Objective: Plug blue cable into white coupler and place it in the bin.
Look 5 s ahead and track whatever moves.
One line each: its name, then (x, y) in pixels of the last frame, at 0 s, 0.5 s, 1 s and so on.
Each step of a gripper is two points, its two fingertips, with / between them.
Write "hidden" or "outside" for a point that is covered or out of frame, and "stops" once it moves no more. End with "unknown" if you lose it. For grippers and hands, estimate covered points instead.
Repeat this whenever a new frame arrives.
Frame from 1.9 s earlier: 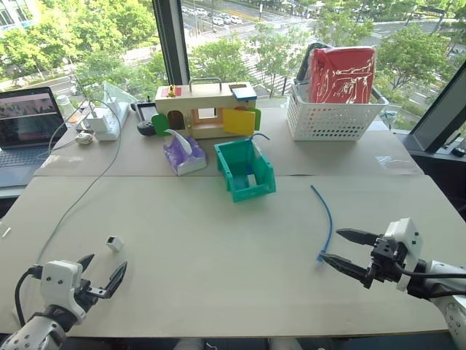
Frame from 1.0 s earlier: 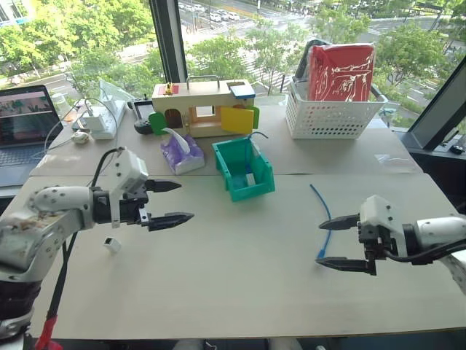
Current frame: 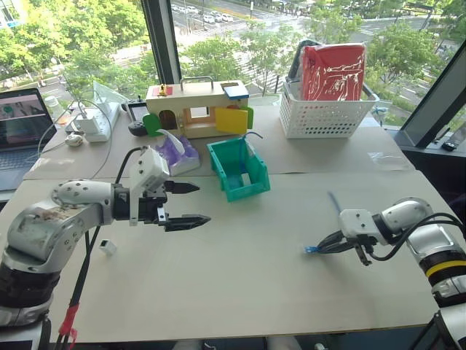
blue cable: (337, 230) (302, 233) (268, 236) (261, 238) (262, 238) (262, 238) (262, 238) (262, 238) (262, 237) (272, 222) (324, 172)
left gripper: (200, 188)/(211, 218) (209, 208)/(217, 239) (218, 228)/(222, 259) (220, 234)/(222, 246) (222, 237)/(223, 243) (224, 238)/(225, 243) (223, 237)/(224, 246) (222, 234)/(224, 249) (221, 234)/(224, 250) (230, 231)/(232, 238) (279, 194)/(282, 201)
right gripper: (317, 246)/(317, 252) (279, 243)/(278, 248) (241, 239)/(240, 244) (233, 239)/(232, 244) (232, 236)/(231, 247) (232, 233)/(231, 250) (232, 232)/(231, 250) (232, 231)/(230, 250) (233, 230)/(232, 248) (253, 194)/(251, 209) (312, 76)/(316, 87)

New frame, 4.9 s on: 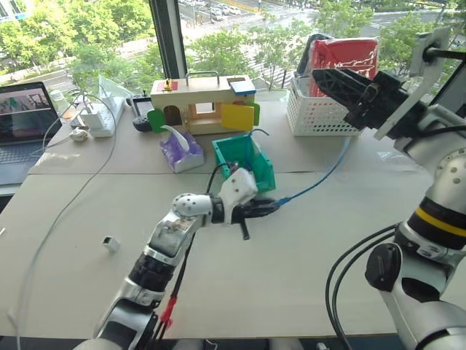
blue cable: (321, 180) (335, 142) (350, 103) (358, 100) (361, 105) (376, 91) (364, 83) (319, 94) (312, 101) (325, 98) (329, 95)
white coupler: (111, 244) (111, 244) (111, 244) (111, 244) (111, 244) (108, 245) (106, 246) (106, 246) (106, 246) (106, 246) (127, 228)
left gripper: (277, 201)/(280, 207) (287, 170)/(290, 176) (297, 139)/(301, 145) (304, 136)/(308, 142) (306, 141)/(309, 146) (281, 131)/(294, 150) (203, 135)/(224, 160) (105, 187)/(125, 212) (90, 223)/(102, 251) (113, 228)/(119, 256) (139, 217)/(144, 233)
right gripper: (312, 71)/(317, 82) (311, 97)/(315, 107) (310, 124)/(313, 132) (309, 129)/(312, 137) (309, 130)/(312, 139) (318, 124)/(321, 132) (309, 118)/(311, 126) (275, 133)/(278, 140) (270, 143)/(273, 149) (280, 138)/(284, 145) (283, 136)/(287, 143)

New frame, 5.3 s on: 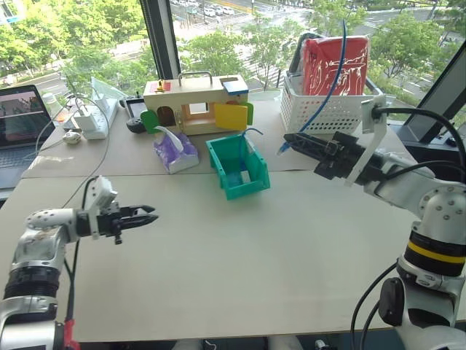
blue cable: (330, 93) (337, 90) (342, 87) (345, 84) (346, 84) (347, 84) (346, 83) (291, 172) (283, 183) (278, 196) (277, 194)
white coupler: (142, 214) (228, 219) (237, 238) (240, 238) (240, 238) (240, 239) (240, 240) (247, 242) stops
left gripper: (155, 209)/(159, 217) (237, 214)/(243, 222) (245, 232)/(253, 242) (235, 224)/(248, 246) (232, 222)/(244, 249) (238, 230)/(248, 253) (241, 237)/(245, 248) (246, 238)/(251, 249) stops
right gripper: (284, 135)/(287, 142) (287, 134)/(290, 141) (290, 131)/(293, 139) (291, 129)/(294, 137) (292, 129)/(294, 137) (292, 128)/(294, 136) (291, 128)/(293, 136) (266, 204)/(269, 210) (256, 214)/(259, 220) (252, 224)/(255, 229) (254, 225)/(257, 231)

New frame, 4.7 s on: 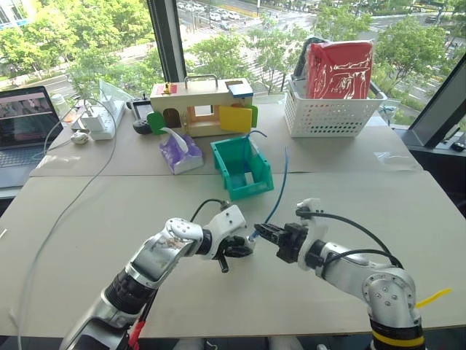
blue cable: (280, 196) (276, 192) (272, 190) (272, 190) (267, 192) (267, 194) (263, 198) (253, 198) (273, 198) (260, 148) (242, 135)
white coupler: (249, 244) (249, 244) (253, 242) (253, 241) (253, 242) (252, 244) (251, 246) (248, 248) (253, 246) (248, 198) (239, 174)
left gripper: (246, 240)/(253, 252) (245, 241)/(253, 252) (249, 240)/(257, 250) (249, 239)/(257, 249) (249, 240)/(258, 250) (248, 242)/(257, 252) (247, 244)/(255, 253) (246, 238)/(259, 256) (227, 215)/(242, 227) (212, 213)/(227, 228) (198, 208)/(215, 224)
right gripper: (254, 225)/(257, 230) (253, 225)/(256, 231) (256, 222)/(258, 229) (254, 221)/(257, 227) (250, 223)/(254, 230) (250, 226)/(254, 232) (248, 228)/(252, 234) (243, 230)/(246, 236) (255, 226)/(258, 232) (248, 178)/(250, 183) (241, 143)/(239, 149)

